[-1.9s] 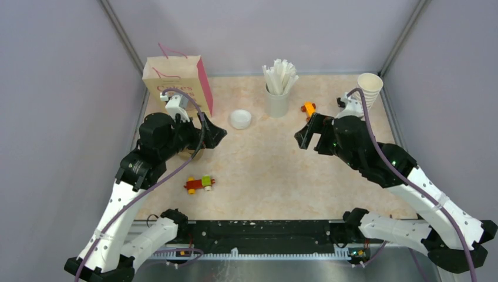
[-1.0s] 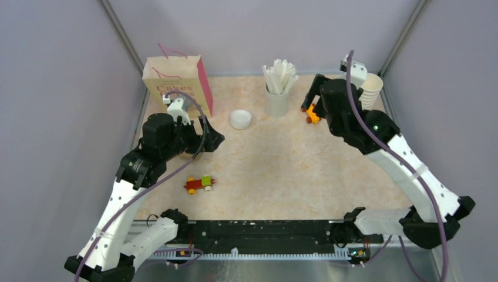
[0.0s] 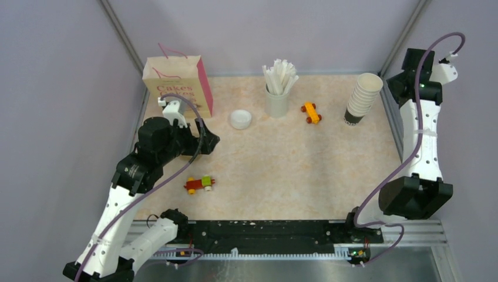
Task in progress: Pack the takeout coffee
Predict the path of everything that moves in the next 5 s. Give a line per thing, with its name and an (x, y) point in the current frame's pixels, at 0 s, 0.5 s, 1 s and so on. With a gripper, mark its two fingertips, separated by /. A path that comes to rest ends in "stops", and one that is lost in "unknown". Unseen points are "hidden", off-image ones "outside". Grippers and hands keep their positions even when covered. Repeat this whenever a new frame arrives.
white paper cup: (367, 88) (367, 88) (367, 88) (367, 88) (365, 89) (365, 87) (371, 78) (362, 81) (303, 123) (266, 168) (261, 178)
robot's left gripper: (196, 137)/(218, 137) (195, 137)/(217, 137) (196, 137)/(218, 137) (196, 137)/(218, 138) (196, 137)/(218, 138) (196, 138)/(218, 138) (197, 138)/(219, 138) (200, 139)/(222, 140) (202, 141)/(223, 141) (202, 146)/(223, 146) (204, 149)/(225, 148)
robot's right gripper: (394, 85)/(398, 92) (383, 84)/(387, 91) (380, 84)/(383, 89) (379, 89)/(381, 91) (380, 88)/(380, 88) (380, 85)/(380, 85) (387, 77)/(387, 77) (387, 70)/(387, 70) (310, 121)/(310, 121) (272, 162)/(272, 162) (271, 168)/(271, 168)

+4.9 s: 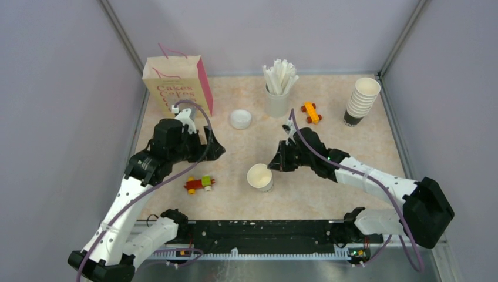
robot's left gripper: (203, 150)/(224, 149) (205, 146)/(226, 145) (219, 122)/(233, 122) (226, 119)/(237, 118) (227, 118)/(237, 116) (229, 114)/(238, 112) (227, 115)/(235, 114) (228, 116)/(234, 115) (232, 115)/(232, 115) (233, 115)/(233, 115) (234, 109)/(234, 109)
robot's right gripper: (269, 166)/(269, 166) (278, 165)/(284, 164) (289, 151)/(300, 152) (298, 148)/(309, 150) (306, 152)/(316, 153) (309, 154)/(319, 155) (310, 153)/(320, 153) (312, 154)/(322, 154) (312, 155)/(322, 155) (312, 155)/(322, 155) (308, 151)/(318, 151)

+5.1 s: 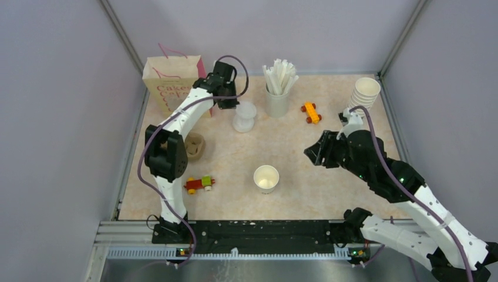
white plastic lid: (246, 111) (251, 121) (255, 130) (258, 138) (259, 141) (264, 147) (272, 154) (271, 165) (265, 174) stops
robot's left gripper: (234, 107)/(234, 107) (240, 116)/(240, 116) (243, 125)/(243, 125) (247, 131)/(247, 131) (246, 133)/(246, 133) (245, 123)/(257, 119) (230, 107)/(248, 111) (232, 140)/(247, 143) (234, 162)/(246, 159) (239, 167)/(249, 163) (241, 173)/(249, 170)
robot's right gripper: (306, 150)/(316, 149) (290, 151)/(304, 137) (275, 146)/(282, 127) (263, 150)/(264, 134) (260, 147)/(260, 144) (264, 153)/(265, 150) (273, 157)/(274, 156) (274, 163)/(275, 163) (264, 174)/(265, 174) stops

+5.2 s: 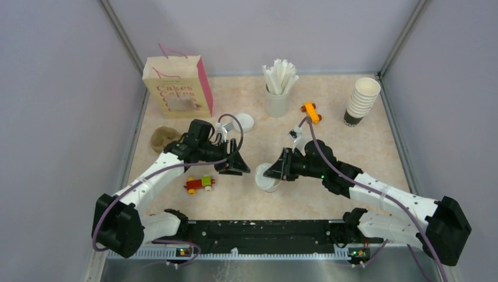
white plastic lid: (267, 176) (259, 191) (252, 207) (245, 217) (245, 217) (245, 217) (245, 216) (250, 204) (258, 182) (260, 176) (262, 177)
robot's left gripper: (243, 173)/(250, 170) (247, 172)/(252, 170) (250, 173)/(255, 170) (239, 167)/(247, 164) (228, 199)/(237, 198) (232, 208)/(240, 209) (236, 210)/(239, 211) (242, 199)/(242, 199) (248, 173)/(248, 173) (249, 173)/(249, 173) (252, 174)/(252, 174)
robot's right gripper: (265, 173)/(266, 173) (266, 169)/(268, 169) (268, 173)/(269, 174) (265, 162)/(268, 161) (286, 143)/(289, 142) (296, 142)/(300, 141) (298, 141)/(302, 140) (279, 148)/(291, 141) (267, 177)/(268, 167) (267, 190)/(265, 180) (268, 191)/(266, 185)

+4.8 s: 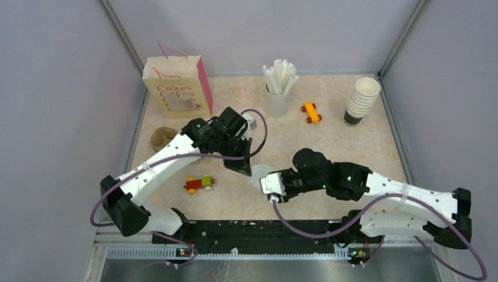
white plastic lid: (261, 177) (263, 177) (252, 175) (261, 165) (265, 165) (267, 170) (269, 172) (271, 173) (271, 175) (271, 176) (276, 177)
robot's left gripper: (251, 174)/(251, 174) (248, 169)/(257, 170) (223, 133)/(244, 131) (233, 147)/(247, 151) (240, 150)/(251, 163) (250, 153)/(257, 167) (244, 162)/(255, 165) (251, 168)/(259, 167) (256, 177)/(264, 176) stops
robot's right gripper: (268, 192)/(266, 183) (265, 188)/(265, 188) (250, 177)/(250, 177) (264, 159)/(264, 159) (265, 154)/(265, 154) (267, 162)/(267, 162) (273, 162)/(273, 162) (273, 166)/(273, 166) (273, 165)/(274, 166) (276, 164)/(278, 165) (279, 164)/(281, 166)

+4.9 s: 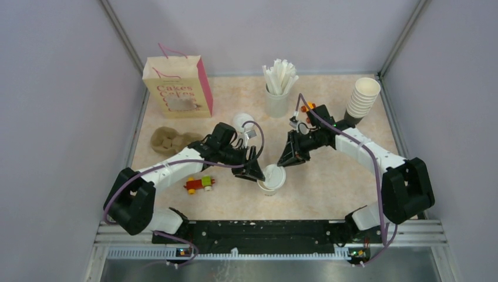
white plastic lid: (273, 176) (289, 182) (309, 187) (325, 187) (327, 188) (328, 188) (313, 171) (286, 158) (269, 167) (267, 174) (268, 174)
robot's left gripper: (258, 180)/(265, 179) (258, 180)/(265, 179) (259, 179)/(266, 178) (254, 164)/(266, 165) (237, 152)/(256, 156) (231, 149)/(251, 155) (234, 148)/(252, 155) (248, 142)/(259, 155) (260, 145)/(257, 171) (268, 154)/(259, 177) (271, 169)/(266, 179)
robot's right gripper: (278, 164)/(280, 165) (279, 164)/(283, 165) (282, 164)/(287, 166) (308, 167)/(313, 169) (317, 181)/(321, 182) (315, 183)/(317, 184) (308, 170)/(308, 170) (281, 147)/(281, 147) (270, 170)/(270, 170) (271, 175)/(271, 175) (272, 176)/(272, 176)

